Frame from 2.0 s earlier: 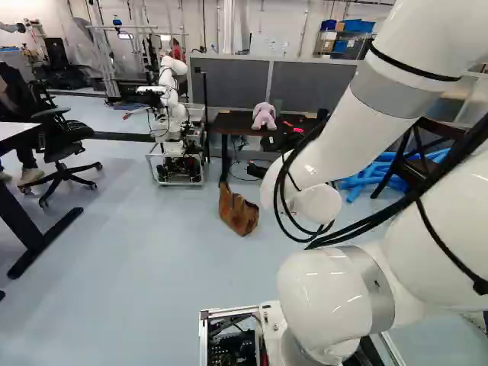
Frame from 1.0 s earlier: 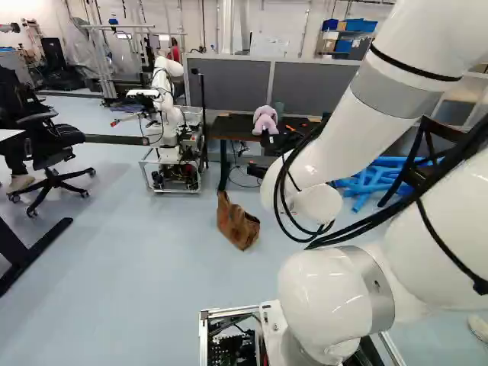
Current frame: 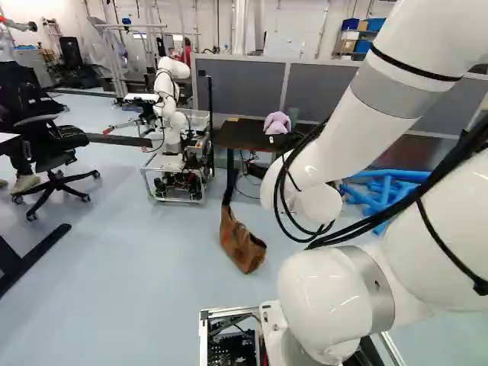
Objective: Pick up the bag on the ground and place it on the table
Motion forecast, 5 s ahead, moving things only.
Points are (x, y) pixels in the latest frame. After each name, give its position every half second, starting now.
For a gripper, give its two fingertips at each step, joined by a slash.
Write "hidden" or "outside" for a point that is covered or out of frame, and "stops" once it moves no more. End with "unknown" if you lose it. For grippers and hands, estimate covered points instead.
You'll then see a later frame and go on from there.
brown paper bag: (242, 243) (251, 255) (252, 265) stops
robot's right gripper: (252, 164)/(285, 163) (252, 164)/(285, 163) (252, 164)/(285, 163) (251, 163)/(284, 162) (249, 172)/(280, 171) (246, 184)/(275, 182) (243, 197)/(272, 194) (241, 207)/(269, 203) (239, 215)/(265, 209) (238, 225)/(263, 217) (239, 233)/(262, 221)

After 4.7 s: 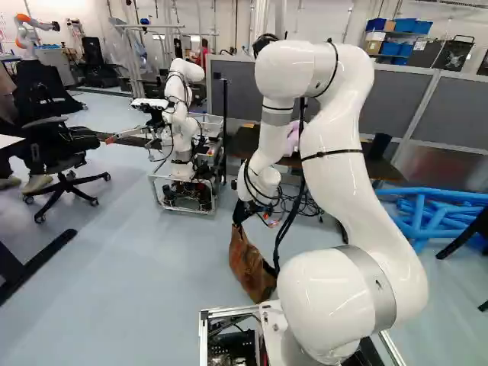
robot's right gripper: (238, 228)/(263, 219) (240, 236)/(260, 222) (240, 242)/(259, 226) (240, 246)/(258, 231) (241, 252)/(259, 236) (242, 257)/(260, 241) (242, 261)/(260, 246) (242, 265)/(259, 250) (247, 262)/(253, 256) (250, 259)/(251, 259) (250, 257)/(251, 256)

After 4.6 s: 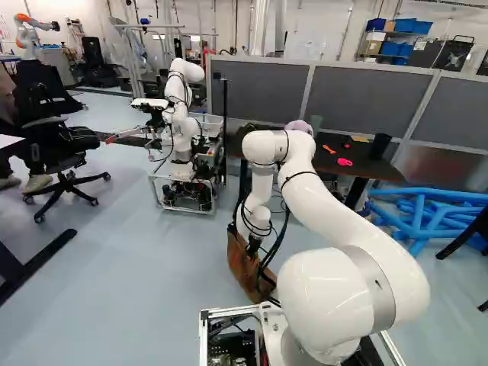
brown paper bag: (251, 266) (250, 264) (250, 261) (252, 260) (254, 260) (255, 261) (256, 259) (257, 257) (259, 253) (260, 248) (262, 242)
robot's right gripper: (250, 259)/(251, 259) (250, 256)/(251, 255) (251, 252)/(252, 251) (253, 249)/(254, 249) (255, 252)/(256, 251) (257, 251)/(258, 251) (259, 251)/(260, 251) (261, 249)/(262, 249) (263, 247)/(264, 246) (263, 239)/(264, 238) (263, 227)/(263, 227)

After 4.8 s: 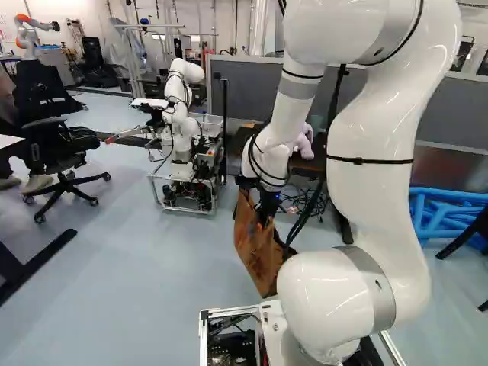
brown paper bag: (262, 246) (263, 237) (264, 229) (265, 222) (267, 216) (269, 210) (271, 202) (273, 194) (275, 186) (277, 178) (278, 168)
robot's right gripper: (263, 232)/(264, 231) (263, 222)/(263, 222) (263, 214)/(264, 213) (263, 207)/(264, 206) (264, 200)/(265, 199) (265, 193)/(266, 192) (267, 186)/(268, 185) (268, 178)/(269, 178) (269, 169)/(270, 169) (270, 159)/(271, 159) (271, 148)/(272, 148)

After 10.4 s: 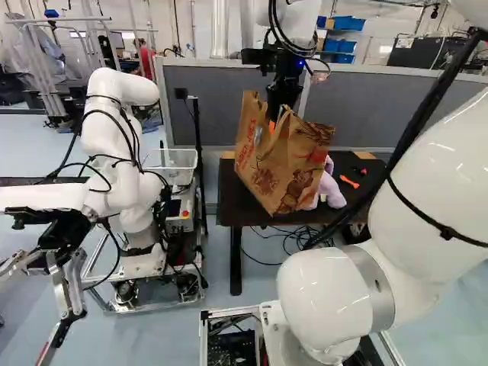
brown paper bag: (281, 156) (281, 156) (278, 153) (270, 148) (264, 147) (261, 149) (259, 153) (257, 159) (257, 160) stops
robot's right gripper: (274, 136)/(275, 136) (273, 136)/(274, 136) (272, 133)/(272, 133) (266, 130)/(267, 129) (258, 126)/(259, 126) (256, 132)/(257, 132) (256, 136)/(257, 136) (253, 143)/(254, 143) (252, 150)/(253, 150) (252, 154)/(253, 154) (245, 154)/(260, 151)

